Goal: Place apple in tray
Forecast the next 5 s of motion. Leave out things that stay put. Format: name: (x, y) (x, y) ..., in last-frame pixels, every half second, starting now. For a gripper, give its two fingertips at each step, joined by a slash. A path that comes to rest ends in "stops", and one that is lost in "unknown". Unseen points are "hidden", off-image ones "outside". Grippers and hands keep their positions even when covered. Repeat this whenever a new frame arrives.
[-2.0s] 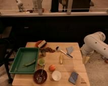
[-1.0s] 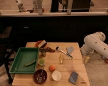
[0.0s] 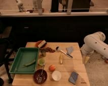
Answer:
robot's right gripper: (83, 63)/(80, 51) (83, 63)/(80, 51) (79, 64)/(73, 52) (70, 66)/(60, 57) (68, 69)/(56, 61) (68, 69)/(56, 61) (63, 65)/(50, 61) (56, 63)/(43, 62) (56, 63)/(44, 61) (57, 63)/(46, 61) (58, 64)/(46, 62)

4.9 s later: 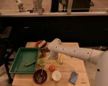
red apple: (52, 68) (52, 68) (52, 68) (52, 68) (52, 68) (52, 68) (52, 67) (52, 63) (52, 60) (47, 57) (42, 56)
robot's right gripper: (58, 63)/(46, 61) (58, 65)/(47, 64) (58, 67)/(47, 66) (58, 68)/(46, 67) (56, 69)/(46, 69) (52, 69)/(49, 69) (52, 68)/(51, 68) (52, 65)/(52, 65) (52, 61)/(51, 61) (48, 58)/(47, 58) (42, 57)/(41, 57)

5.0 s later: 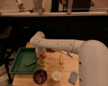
red apple: (42, 56) (42, 56) (41, 55) (39, 53) (36, 52) (34, 52) (32, 51) (31, 50) (30, 51) (30, 51) (30, 52)
robot's right gripper: (42, 57)/(41, 57) (42, 57)/(42, 58) (41, 56)/(40, 56) (39, 54)/(39, 54) (36, 54)/(35, 54) (34, 53)/(33, 53) (33, 53)/(32, 53) (31, 52)/(30, 52) (30, 52)/(29, 52) (33, 52)/(26, 52) (35, 51)/(24, 52)

